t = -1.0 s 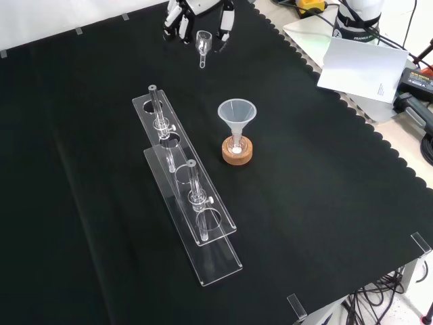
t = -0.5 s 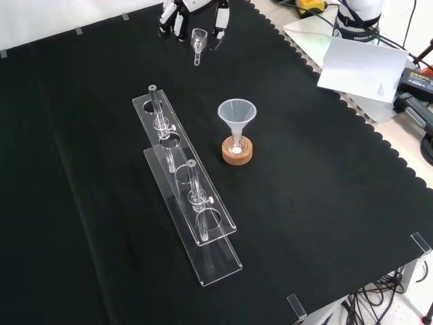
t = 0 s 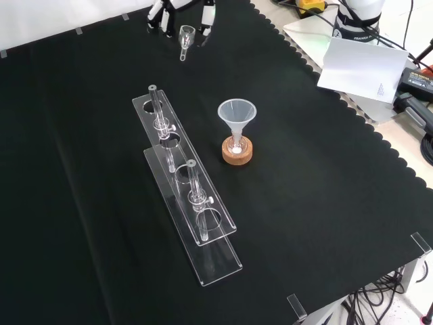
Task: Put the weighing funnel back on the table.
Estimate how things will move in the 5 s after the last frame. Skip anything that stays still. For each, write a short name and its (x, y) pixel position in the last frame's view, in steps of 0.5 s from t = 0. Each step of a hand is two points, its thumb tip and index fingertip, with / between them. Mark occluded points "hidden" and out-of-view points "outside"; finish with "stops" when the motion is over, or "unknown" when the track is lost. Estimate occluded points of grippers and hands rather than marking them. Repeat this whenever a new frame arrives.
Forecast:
clear glass weighing funnel: (186, 40) (168, 47) (157, 61) (150, 79) (143, 97) (145, 101) (146, 104) (146, 109) (146, 113) stops
white and black robot hand: (200, 44)/(172, 37) (181, 50)/(154, 44) (170, 63)/(144, 58) (162, 80)/(137, 76) (155, 97)/(131, 95) (156, 100)/(132, 98) (157, 102)/(133, 102) (157, 106)/(133, 106) (156, 111)/(133, 111) stops

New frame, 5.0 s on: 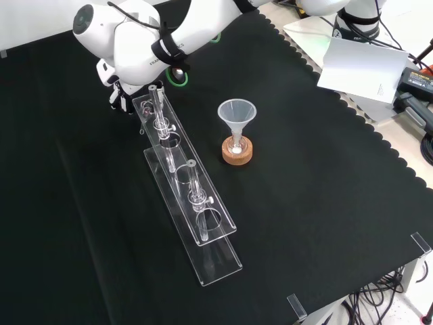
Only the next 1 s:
white and black robot hand: (158, 111)/(132, 112) (162, 110)/(124, 113) (162, 104)/(117, 110)

